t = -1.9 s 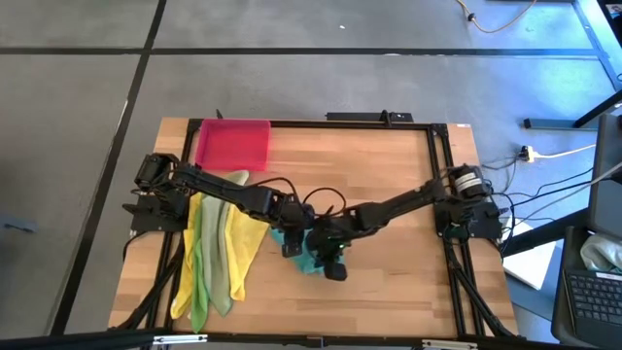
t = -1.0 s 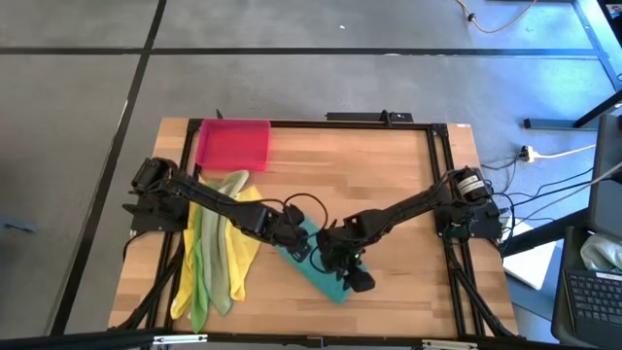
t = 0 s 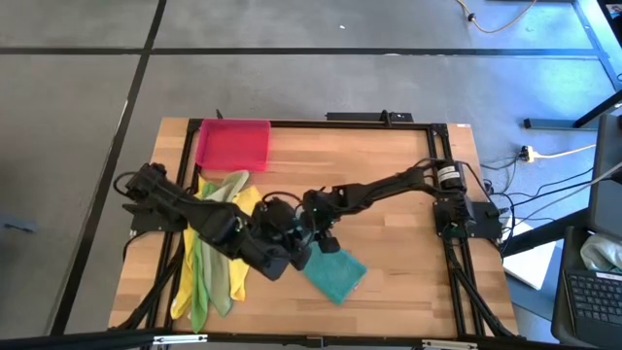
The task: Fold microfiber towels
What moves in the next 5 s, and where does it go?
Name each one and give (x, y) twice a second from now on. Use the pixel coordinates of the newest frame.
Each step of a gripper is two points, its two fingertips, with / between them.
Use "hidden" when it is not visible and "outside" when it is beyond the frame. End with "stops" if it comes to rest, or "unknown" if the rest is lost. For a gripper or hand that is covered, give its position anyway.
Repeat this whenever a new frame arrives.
teal microfiber towel: (320, 258) (324, 250) (334, 229) (341, 220) (341, 220) (341, 220) (341, 220) (341, 220) (341, 219) (341, 216) (340, 213)
robot's left gripper: (302, 223)/(309, 230) (305, 218)/(311, 226) (307, 207)/(314, 214) (309, 201)/(316, 209) (315, 222)/(315, 231) (325, 247)/(320, 254) (327, 254)/(320, 259) (328, 259)/(322, 264) (326, 258)/(323, 261) (334, 252)/(334, 252) (341, 236)/(341, 236)
robot's right gripper: (309, 242)/(306, 234) (318, 228)/(317, 221) (338, 208)/(339, 200) (347, 196)/(348, 189) (375, 219)/(375, 212) (384, 227)/(386, 221) (386, 233)/(389, 228) (386, 235)/(389, 230) (383, 232)/(386, 226) (379, 239)/(380, 231) (367, 251)/(366, 240)

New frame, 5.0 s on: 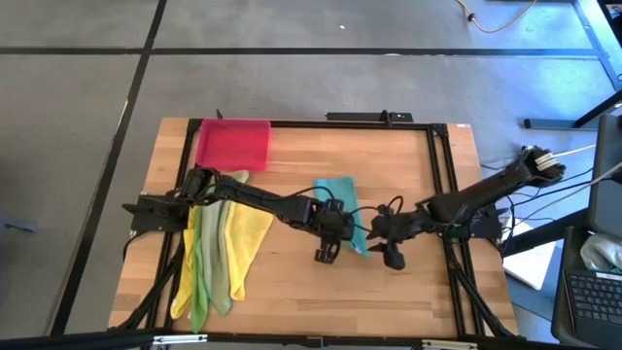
robot's left gripper: (341, 236)/(341, 236) (341, 235)/(341, 235) (339, 234)/(339, 234) (330, 236)/(330, 236) (324, 233)/(324, 233) (323, 201)/(323, 201) (327, 190)/(327, 190) (331, 192)/(331, 193) (331, 188)/(331, 189) (328, 180)/(328, 185) (317, 192)/(319, 196)
robot's right gripper: (367, 251)/(366, 240) (363, 259)/(363, 245) (365, 254)/(365, 250) (365, 256)/(365, 255) (365, 243)/(365, 242) (364, 214)/(363, 213) (362, 208)/(362, 207) (363, 207)/(363, 206) (363, 208)/(363, 206) (364, 209)/(365, 202) (359, 204)/(362, 198)

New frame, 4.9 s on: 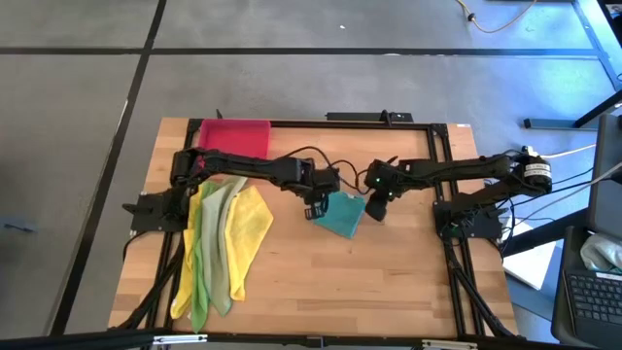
teal microfiber towel: (339, 212) (339, 212) (339, 212) (339, 212) (339, 214) (335, 217) (329, 221) stops
robot's left gripper: (317, 190)/(318, 194) (305, 197)/(306, 199) (279, 187)/(280, 188) (271, 194)/(271, 194) (273, 202)/(273, 202) (277, 203)/(277, 203) (277, 203)/(277, 203) (286, 207)/(287, 209) (290, 199)/(292, 201) (308, 229)/(307, 235) (319, 236)/(314, 244)
robot's right gripper: (367, 204)/(370, 198) (349, 202)/(354, 193) (345, 197)/(349, 186) (348, 206)/(352, 198) (353, 211)/(356, 204) (349, 218)/(352, 210) (343, 216)/(343, 213) (340, 214)/(342, 210) (350, 209)/(352, 202) (362, 204)/(364, 196) (377, 232)/(380, 224)

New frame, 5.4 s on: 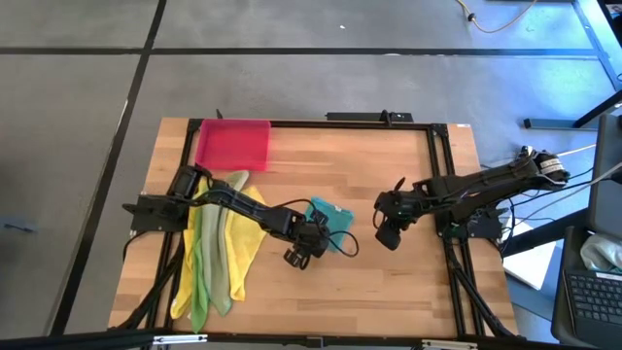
teal microfiber towel: (326, 225) (327, 225) (315, 211) (299, 189) (266, 142) (241, 123) (241, 126) (244, 150) (233, 146) (223, 143) (221, 142)
robot's left gripper: (320, 236)/(314, 244) (320, 236)/(318, 240) (310, 235)/(310, 235) (300, 194)/(300, 194) (265, 129)/(265, 129) (243, 113)/(243, 113) (242, 120)/(242, 120) (252, 154)/(252, 154) (235, 150)/(235, 150) (212, 132)/(212, 132) (230, 135)/(230, 135)

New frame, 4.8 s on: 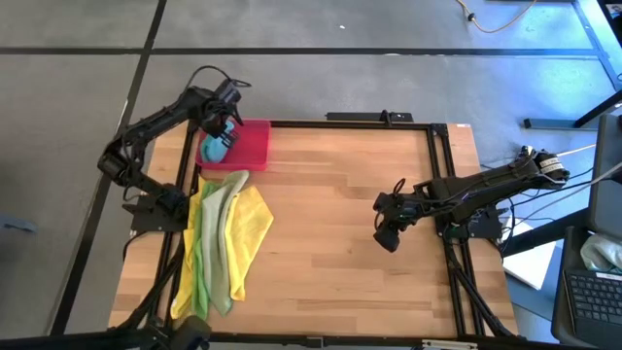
teal microfiber towel: (217, 141) (226, 143) (221, 139) (241, 143) (257, 136) (249, 137) (232, 145) (230, 145) stops
robot's left gripper: (217, 132)/(217, 132) (236, 139)/(236, 139) (214, 130)/(214, 130) (244, 142)/(244, 142) (258, 138)/(258, 138) (241, 126)/(241, 126) (224, 138)/(224, 138) (220, 132)/(220, 132) (251, 126)/(251, 126) (229, 150)/(229, 150) (226, 147)/(226, 147)
robot's right gripper: (375, 238)/(379, 230) (376, 242)/(380, 234) (376, 241)/(380, 233) (383, 251)/(386, 244) (382, 249)/(385, 242) (378, 244)/(381, 237) stops

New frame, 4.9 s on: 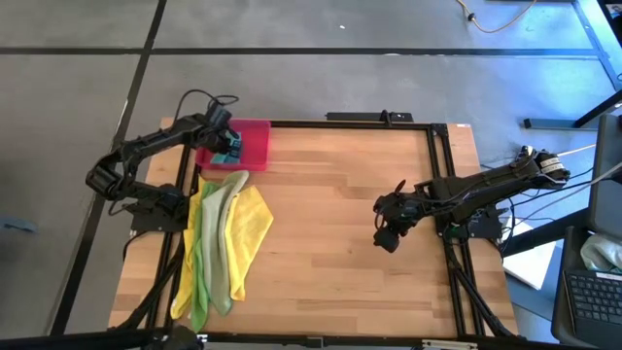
robot's left gripper: (227, 148)/(227, 148) (224, 145)/(230, 146) (233, 141)/(241, 142) (249, 140)/(257, 141) (233, 148)/(241, 151) (234, 142)/(242, 144) (241, 142)/(249, 145) (238, 165)/(244, 171) (256, 170)/(262, 177) (251, 179)/(257, 186) (239, 171)/(245, 178)
robot's right gripper: (375, 245)/(379, 239) (376, 247)/(380, 241) (375, 247)/(379, 241) (374, 247)/(378, 241) (372, 248)/(377, 243) (372, 248)/(376, 243) (373, 252)/(377, 247) (368, 241)/(371, 234) (366, 238)/(369, 230) (365, 241)/(369, 235) (368, 249)/(372, 242)

